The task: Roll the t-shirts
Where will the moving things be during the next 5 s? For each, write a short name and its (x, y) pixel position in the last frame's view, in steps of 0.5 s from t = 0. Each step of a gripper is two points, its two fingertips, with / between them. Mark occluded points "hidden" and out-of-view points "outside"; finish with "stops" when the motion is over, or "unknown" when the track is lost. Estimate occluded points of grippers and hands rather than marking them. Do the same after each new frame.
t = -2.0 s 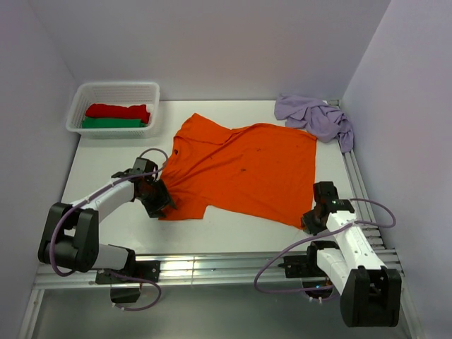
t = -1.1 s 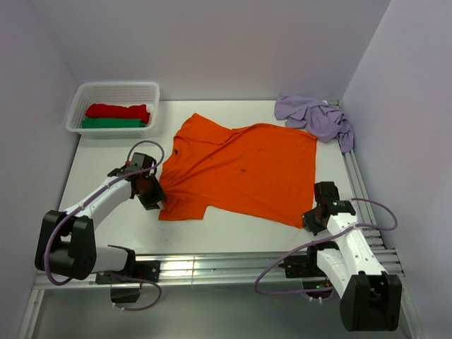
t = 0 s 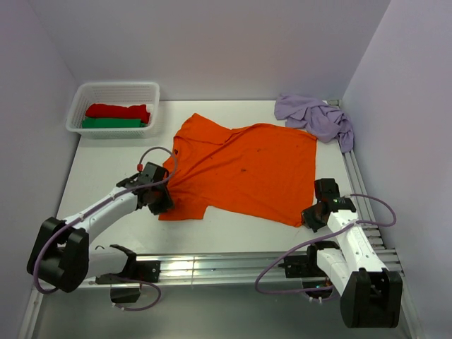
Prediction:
orange t-shirt: (245, 169) (245, 169) (245, 169) (245, 168) (245, 166) (245, 163) (245, 160) (245, 157) stops
robot's left gripper: (167, 210)/(173, 207) (165, 210)/(171, 208) (166, 205)/(166, 205) (170, 192)/(170, 192) (168, 180)/(168, 180) (170, 172)/(170, 172) (172, 163)/(172, 163) (175, 155)/(175, 155) (179, 146)/(179, 146) (180, 144)/(180, 144) (181, 141)/(181, 141)
robot's right gripper: (304, 223)/(304, 223) (303, 223)/(303, 223) (303, 221)/(303, 221) (306, 209)/(306, 209) (310, 203)/(310, 203) (313, 200)/(313, 200) (314, 195)/(314, 195) (315, 189)/(315, 189) (315, 185)/(315, 185) (316, 178)/(316, 178) (315, 177)/(315, 177)

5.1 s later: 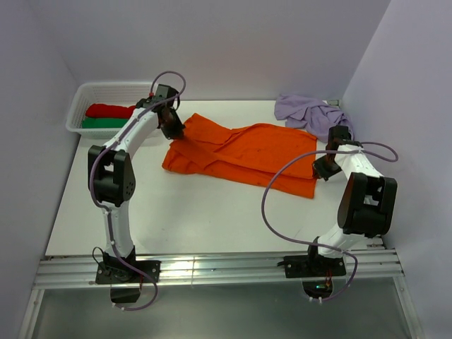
orange t-shirt: (245, 154) (245, 154) (245, 154) (245, 154) (245, 154) (245, 154) (246, 155) (246, 157) (246, 162) stops
robot's left gripper: (182, 138)/(182, 138) (182, 138)/(186, 135) (176, 138)/(182, 135) (166, 159)/(172, 155) (161, 167)/(167, 163) (160, 173)/(171, 166) (167, 164)/(174, 159) (165, 166)/(165, 166) (157, 179)/(166, 173) (162, 186)/(172, 179) (167, 173)/(169, 171)
robot's right gripper: (315, 177)/(315, 177) (314, 169)/(318, 176) (313, 173)/(321, 186) (305, 194)/(312, 205) (307, 191)/(310, 196) (310, 195)/(310, 195) (310, 195)/(310, 195) (314, 197)/(314, 197) (317, 202)/(317, 202) (316, 203)/(316, 203) (314, 205)/(314, 205)

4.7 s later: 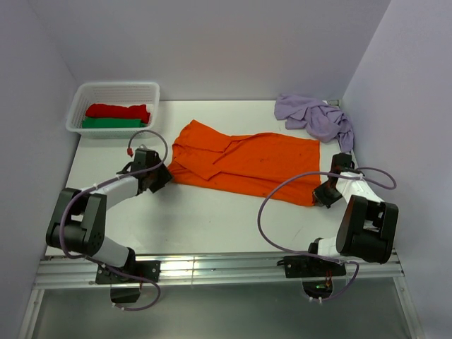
orange t-shirt: (247, 163) (247, 164) (247, 167) (245, 167) (241, 176) (239, 180) stops
robot's left gripper: (164, 184)/(173, 177) (168, 171)/(168, 171) (166, 162)/(166, 162) (164, 179)/(164, 179) (161, 190)/(161, 190) (156, 201)/(160, 197) (146, 178)/(155, 171) (159, 156)/(167, 151) (170, 145)/(179, 140) (179, 152)/(185, 149) (178, 155)/(182, 153)
robot's right gripper: (315, 204)/(315, 204) (315, 206)/(315, 206) (317, 198)/(317, 198) (313, 207)/(313, 207) (312, 214)/(312, 214) (313, 214)/(318, 221) (308, 187)/(315, 195) (242, 172)/(242, 172) (203, 183)/(203, 183) (204, 190)/(204, 190) (203, 190)/(203, 190)

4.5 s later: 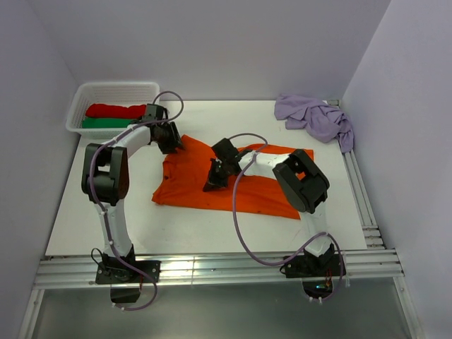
robot's left gripper: (178, 152)/(185, 149) (178, 155)/(182, 153) (182, 152)/(182, 152) (183, 134)/(183, 134) (182, 149)/(186, 148) (183, 150)/(185, 149) (183, 146)/(183, 146) (178, 137)/(178, 137) stops

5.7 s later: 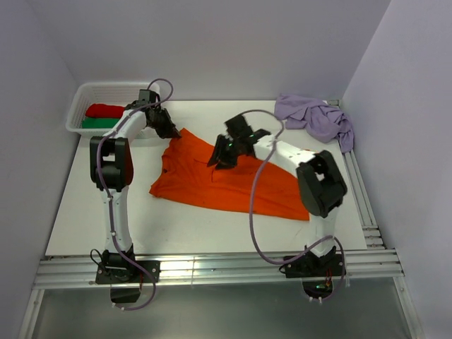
robot's left gripper: (181, 136)/(181, 136) (182, 136)/(182, 136) (182, 137)/(182, 137) (182, 137)/(182, 137) (183, 133)/(183, 133) (184, 130)/(184, 130) (181, 117)/(181, 117) (179, 125)/(179, 125) (175, 129)/(175, 129) (173, 142)/(173, 142) (173, 146)/(173, 146)
robot's right gripper: (209, 165)/(216, 168) (285, 142)/(291, 147) (304, 153)/(313, 158) (304, 149)/(313, 154) (307, 152)/(307, 152) (306, 150)/(306, 150) (310, 145)/(310, 145) (309, 149)/(309, 149) (310, 154)/(310, 154) (314, 165)/(314, 165) (315, 174)/(315, 174)

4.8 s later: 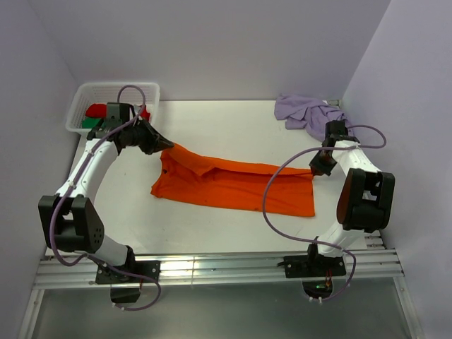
robot's left gripper: (173, 144)/(173, 144) (172, 155)/(172, 155) (173, 169)/(173, 169) (173, 173)/(173, 173) (172, 168)/(172, 168) (172, 167)/(172, 167) (172, 164)/(172, 164) (172, 165)/(172, 165) (172, 165)/(172, 165) (171, 165)/(171, 165) (170, 171)/(170, 171)
robot's right gripper: (314, 174)/(314, 174) (315, 175)/(315, 175) (309, 178)/(316, 183) (255, 169)/(262, 173) (211, 183)/(216, 187) (196, 188)/(202, 192) (196, 182)/(202, 187) (198, 185)/(204, 189) (202, 189)/(202, 189) (198, 184)/(198, 184) (204, 190)/(204, 190)

